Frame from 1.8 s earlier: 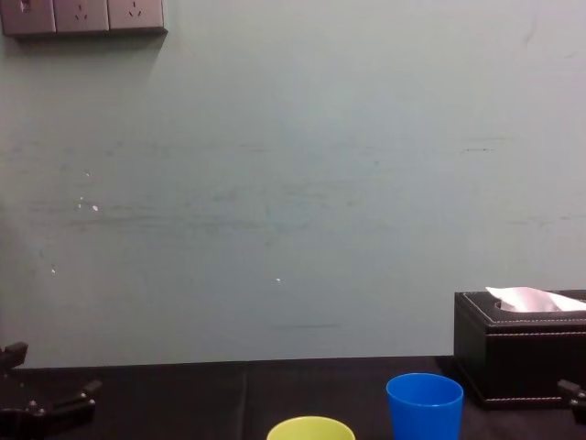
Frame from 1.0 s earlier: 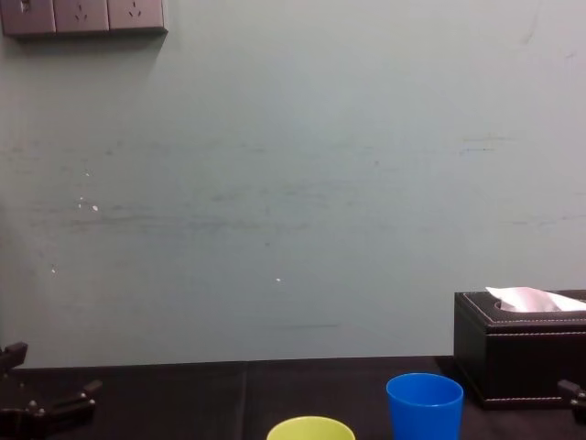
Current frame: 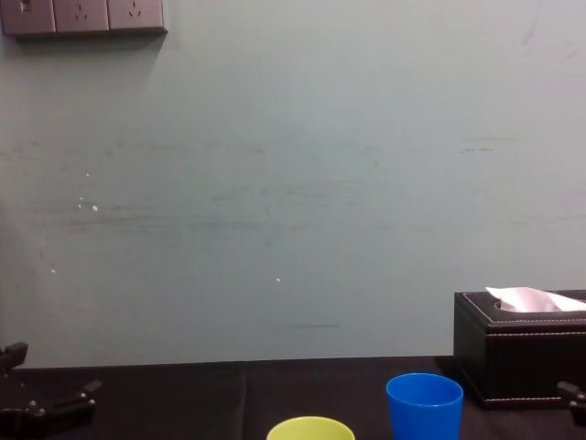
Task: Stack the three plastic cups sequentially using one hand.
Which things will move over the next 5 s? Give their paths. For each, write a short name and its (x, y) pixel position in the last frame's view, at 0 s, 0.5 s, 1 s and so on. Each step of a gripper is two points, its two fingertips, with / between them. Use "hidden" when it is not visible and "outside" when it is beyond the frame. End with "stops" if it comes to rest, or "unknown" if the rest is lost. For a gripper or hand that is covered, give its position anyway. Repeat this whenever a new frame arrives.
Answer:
right gripper: (561, 390)/(584, 361) (581, 368)/(584, 341) outside outside outside outside outside outside outside outside outside

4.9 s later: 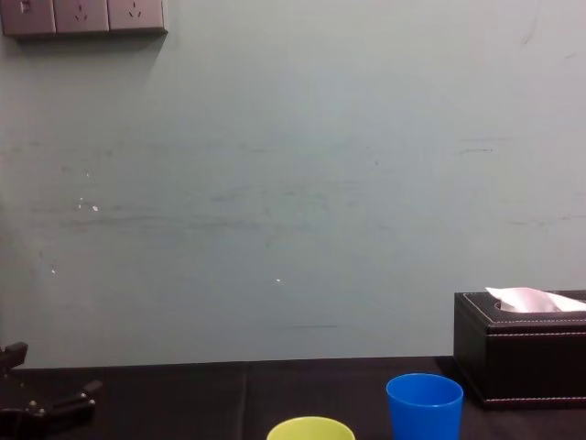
purple plastic cup: hidden hidden hidden hidden (494, 437) (492, 379) (409, 328) (359, 335) (320, 356) (313, 369) (312, 379)
right gripper: outside outside outside outside outside (463, 371)/(509, 337) (384, 330)/(433, 298) (333, 338)/(383, 304) (295, 360)/(344, 323) (287, 375)/(336, 335) (286, 384)/(334, 346)

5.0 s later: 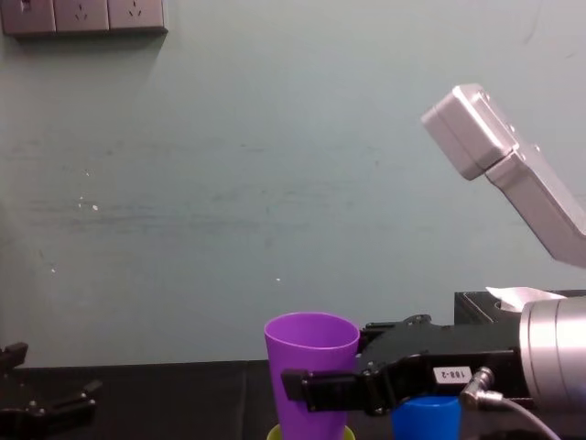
purple plastic cup: (312, 379) (309, 385) (306, 394) (304, 400) (308, 418) (310, 426) stops
right gripper: (286, 384)/(334, 346) (283, 395)/(332, 355) (279, 411)/(329, 369) (278, 420)/(328, 377) (275, 426)/(331, 375) (287, 397)/(348, 350) (323, 353)/(383, 315) (394, 348)/(451, 311) (429, 390)/(483, 360) (465, 432)/(515, 408) (450, 438)/(498, 424)

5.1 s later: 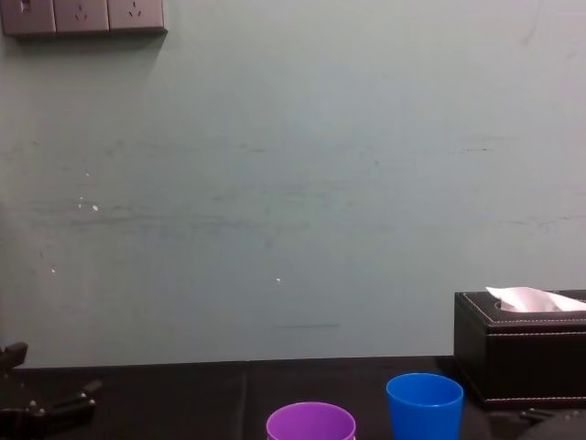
right gripper: (444, 438)/(493, 425) (425, 438)/(478, 416) (410, 438)/(466, 408) (403, 438)/(459, 405) (401, 438)/(454, 403) (405, 436)/(454, 400) (405, 436)/(453, 399) (403, 435)/(450, 399) stops

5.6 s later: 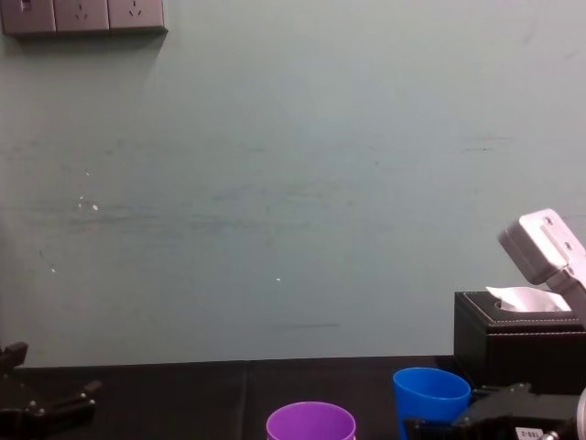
blue plastic cup: (430, 408) (445, 379) (459, 347) (453, 312) (390, 320) (352, 335) (329, 349) (318, 362) (316, 377) (315, 383) (315, 386)
right gripper: (407, 430)/(445, 403) (421, 391)/(463, 364) (434, 351)/(480, 323) (428, 317)/(476, 285) (364, 328)/(413, 293) (325, 343)/(374, 307) (302, 358)/(352, 320) (292, 372)/(341, 333) (290, 388)/(338, 348) (288, 396)/(337, 355) (287, 402)/(336, 361)

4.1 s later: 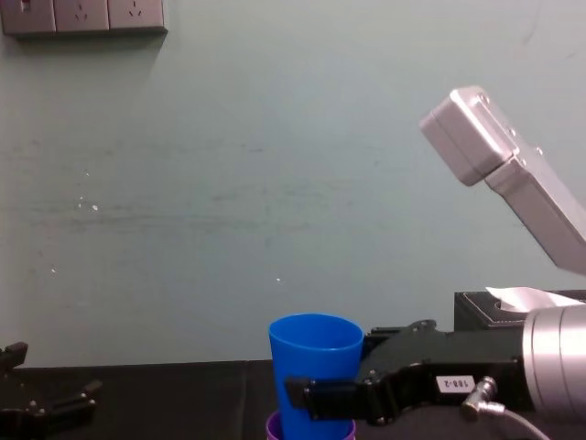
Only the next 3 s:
blue plastic cup: (316, 379) (315, 383) (314, 387) (311, 411) (310, 419) stops
right gripper: (289, 391)/(338, 351) (288, 398)/(337, 356) (286, 404)/(336, 362) (281, 410)/(341, 360) (281, 407)/(344, 357) (351, 328)/(417, 292) (424, 308)/(493, 277)

